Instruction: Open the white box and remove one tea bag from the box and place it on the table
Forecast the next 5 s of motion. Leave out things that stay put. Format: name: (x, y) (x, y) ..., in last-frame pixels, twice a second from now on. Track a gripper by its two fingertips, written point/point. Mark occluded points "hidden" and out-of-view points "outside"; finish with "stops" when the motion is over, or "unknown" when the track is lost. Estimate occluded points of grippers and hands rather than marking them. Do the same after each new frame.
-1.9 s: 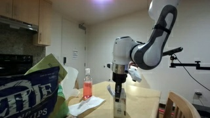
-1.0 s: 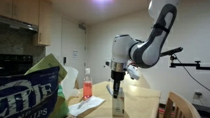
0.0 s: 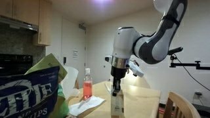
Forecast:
white tea box: (117, 101) (118, 99) (117, 100) (115, 106) stops
gripper: (114, 95)/(114, 95) (114, 90)/(114, 90) (117, 87)/(117, 89) (118, 84)/(117, 91) (115, 75)/(114, 83) (114, 82)/(113, 86) (114, 86)/(114, 86) (114, 88)/(114, 88) (114, 92)/(114, 92) (113, 94)/(113, 94) (115, 95)/(115, 95)

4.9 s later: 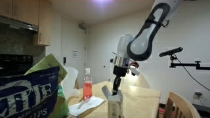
gripper: (114, 95)/(114, 95) (118, 95)/(118, 98) (119, 89)/(121, 96) (121, 89)/(124, 96) (120, 89)/(124, 96) (119, 88)/(124, 95) (123, 88)/(127, 91) (125, 84)/(130, 87) (122, 85)/(128, 87) (115, 88)/(121, 90) (118, 95)/(123, 95)

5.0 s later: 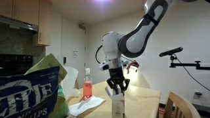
tea bag: hidden hidden hidden hidden hidden hidden hidden hidden hidden (106, 86) (107, 81)
gripper: (118, 95)/(123, 95) (118, 95)/(124, 96) (117, 95)/(123, 96) (116, 96)/(122, 97) (117, 97)/(120, 98) (116, 97)/(121, 98) (115, 97)/(121, 98) (117, 98)/(118, 98) (114, 95)/(114, 95) (107, 86)/(107, 86) (107, 76)/(107, 76)

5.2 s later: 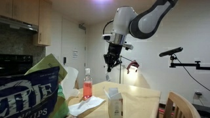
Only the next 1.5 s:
tea bag: (108, 77) (113, 67) (117, 74) (119, 79)
gripper: (108, 72)/(109, 72) (114, 63)/(114, 63) (119, 69)/(120, 70) (119, 71)/(119, 76)

